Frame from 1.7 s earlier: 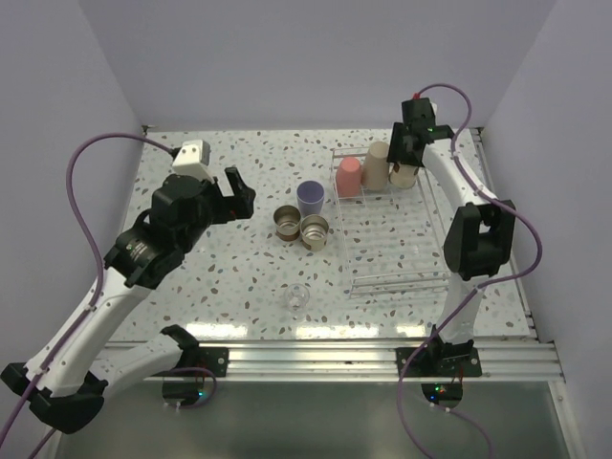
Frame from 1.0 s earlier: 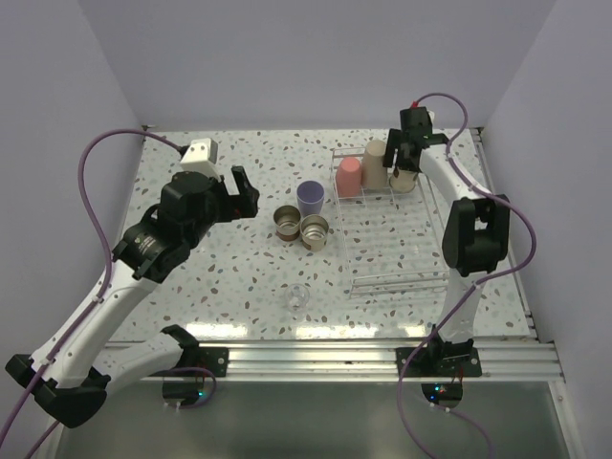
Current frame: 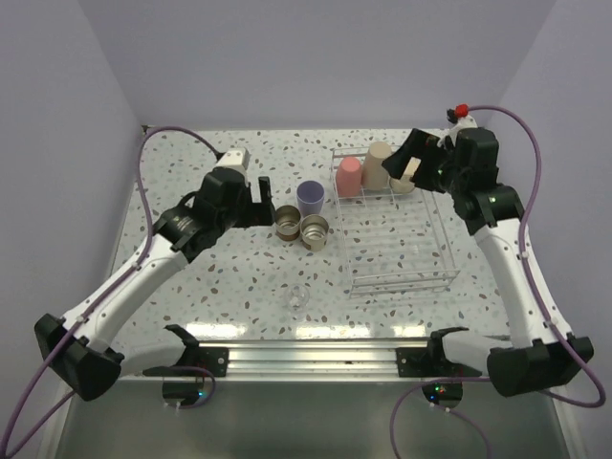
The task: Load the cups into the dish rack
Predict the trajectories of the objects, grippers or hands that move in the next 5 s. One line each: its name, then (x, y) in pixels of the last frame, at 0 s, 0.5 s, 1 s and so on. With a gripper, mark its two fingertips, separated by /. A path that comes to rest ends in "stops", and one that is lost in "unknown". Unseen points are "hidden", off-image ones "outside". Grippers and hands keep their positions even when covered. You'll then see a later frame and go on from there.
white cup with brown band: (287, 223) (287, 223) (287, 224) (282, 222) (273, 207) (279, 187) (290, 176) stops
robot's left gripper: (237, 209)/(273, 209) (255, 221)/(286, 223) (261, 223)/(285, 224) (268, 218)/(269, 218) (257, 204)/(258, 204) (263, 184)/(263, 184) (276, 171)/(276, 171) (279, 168)/(279, 168) stops
robot's right gripper: (385, 163)/(415, 172) (389, 195)/(418, 201) (379, 209)/(408, 212) (378, 210)/(407, 212) (372, 208)/(399, 211) (357, 198)/(376, 204) (344, 169)/(346, 182) (326, 167)/(326, 181) (309, 161)/(306, 173) (301, 164)/(299, 177) (300, 163)/(298, 173)

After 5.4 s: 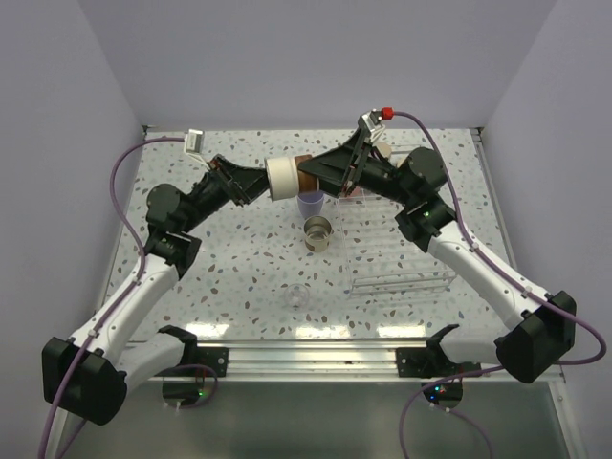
white cup with brown band: (293, 177) (294, 181) (328, 191) (367, 207) (357, 211) stops
cream cup with brown patch: (318, 233) (318, 233) (318, 233) (318, 233) (318, 233) (318, 233) (318, 233) (318, 233) (318, 233) (319, 233) (306, 226)
robot's left gripper: (277, 170)/(281, 171) (230, 162)/(247, 156) (185, 170)/(220, 162) (166, 176)/(205, 167) (177, 187)/(215, 180) (184, 187)/(221, 181) (206, 183)/(240, 180) (262, 204)/(290, 207) (289, 221)/(313, 225) (305, 224)/(313, 226) (295, 220)/(295, 220)
robot's right gripper: (299, 166)/(298, 176) (297, 171)/(305, 178) (343, 166)/(371, 164) (358, 202)/(385, 196) (344, 212)/(368, 207) (341, 202)/(366, 197) (342, 196)/(375, 191) (371, 185)/(409, 182) (390, 209)/(430, 206) (399, 217)/(439, 215) (392, 219)/(432, 216)

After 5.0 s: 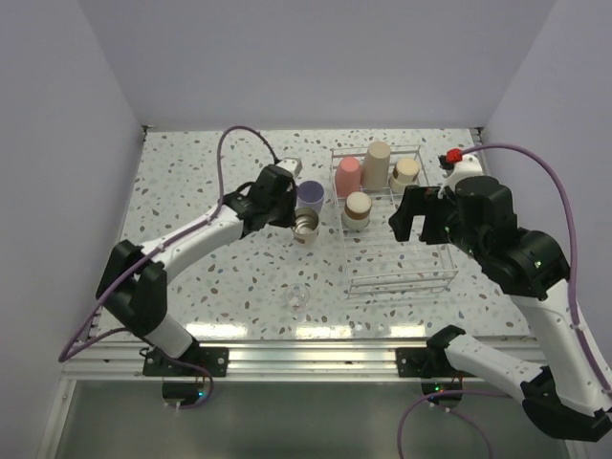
cream cup with brown patch: (305, 226) (281, 190) (279, 144) (270, 134) (273, 144) (274, 148) (273, 148) (270, 146) (270, 143) (291, 143) (355, 131)
robot's left gripper: (294, 218)/(294, 218) (267, 184)/(268, 184) (259, 136)/(259, 136) (251, 128)/(251, 128) (254, 135)/(254, 135) (254, 136)/(254, 136) (254, 137)/(254, 137) (252, 138)/(252, 138) (251, 141)/(256, 149) (250, 145)/(259, 156) (243, 149)/(258, 155)
robot's right gripper: (391, 219)/(430, 216) (361, 204)/(394, 202) (335, 169)/(354, 162) (310, 140)/(319, 137) (303, 129)/(307, 131) (293, 138)/(295, 142) (283, 147)/(284, 151) (281, 143)/(281, 147) (281, 140)/(281, 145) (293, 140)/(301, 144) (350, 124)/(369, 132)

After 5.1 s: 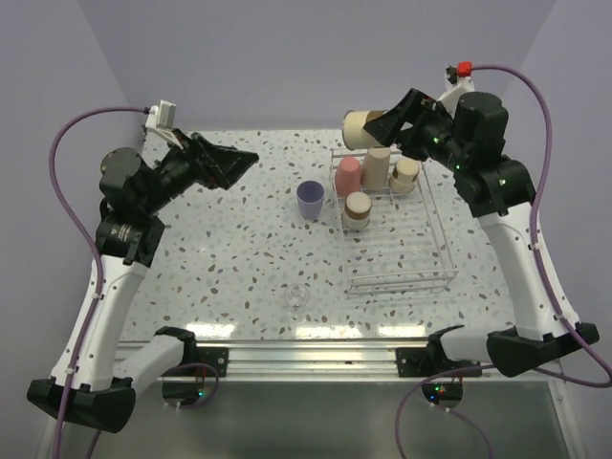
cream cup with brown patch: (368, 129) (392, 184) (395, 202) (389, 206) stops
robot's left gripper: (237, 148)/(256, 153) (241, 204)/(268, 206) (247, 225)/(273, 228) (249, 224)/(275, 228) (255, 205)/(282, 209) (258, 195)/(285, 198) (258, 187)/(285, 190) (263, 180)/(290, 183) (272, 187)/(297, 190) (283, 194)/(304, 197) (299, 193)/(300, 193)
robot's right gripper: (367, 126)/(390, 135) (390, 176)/(420, 179) (388, 200)/(416, 200) (381, 202)/(408, 203) (378, 203)/(412, 203) (388, 188)/(424, 190) (402, 190)/(442, 194) (426, 201)/(469, 209) (421, 219)/(463, 226) (417, 222)/(458, 228) (413, 229)/(453, 233)

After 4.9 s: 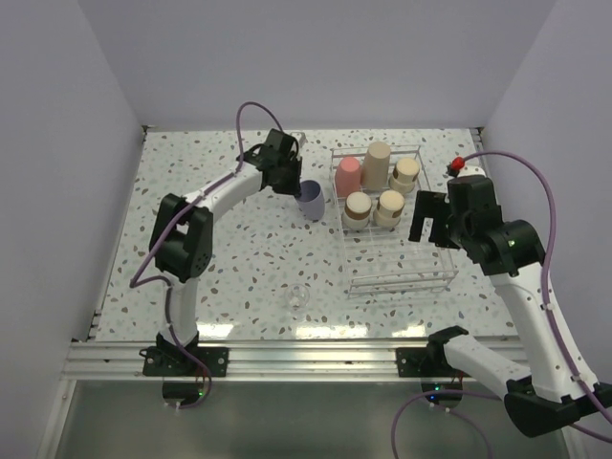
purple plastic cup: (310, 200) (311, 187) (298, 141) (302, 159) (300, 162) (297, 165) (292, 167) (290, 163) (288, 157) (290, 153) (291, 152)
robot's left gripper: (299, 193)/(300, 193) (299, 181)/(299, 181) (281, 137)/(282, 137) (287, 150)/(287, 150) (286, 152)/(286, 152) (285, 162)/(285, 162) (279, 155)/(279, 156) (277, 150)/(277, 151) (276, 147)/(276, 148) stops
robot's right gripper: (413, 228)/(454, 233) (407, 225)/(446, 229) (373, 191)/(401, 193) (354, 165)/(367, 169) (332, 159)/(341, 165) (313, 157)/(319, 163) (306, 158)/(310, 165) (301, 142)/(302, 152) stops

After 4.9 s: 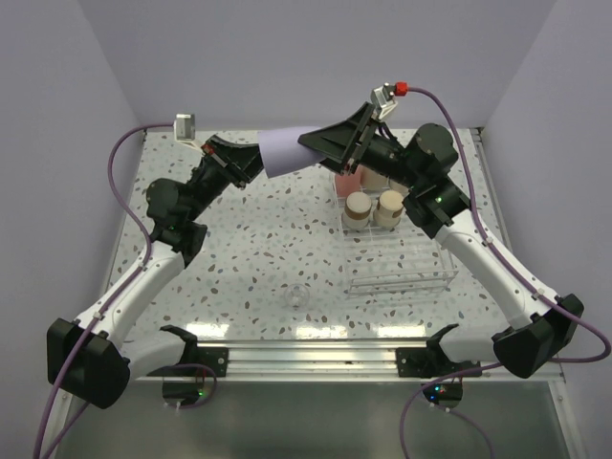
purple plastic cup: (292, 150) (295, 160) (330, 169) (386, 195) (390, 225) (387, 239) (400, 240) (411, 241) stops
robot's left gripper: (280, 144)/(280, 144) (272, 158)/(286, 156) (234, 177)/(259, 168) (228, 200)/(258, 196) (251, 253)/(278, 257) (258, 263)/(284, 269) (263, 264)/(288, 270) (265, 266)/(290, 272) (269, 276)/(291, 284) (271, 273)/(292, 280) (280, 286)/(296, 295)
robot's right gripper: (299, 139)/(302, 150) (298, 150)/(304, 161) (327, 159)/(341, 170) (391, 182)/(419, 186) (388, 219)/(416, 220) (383, 228)/(409, 229) (401, 231)/(427, 233) (398, 229)/(434, 232) (408, 205)/(447, 210) (410, 208)/(449, 212) (415, 209)/(455, 214)

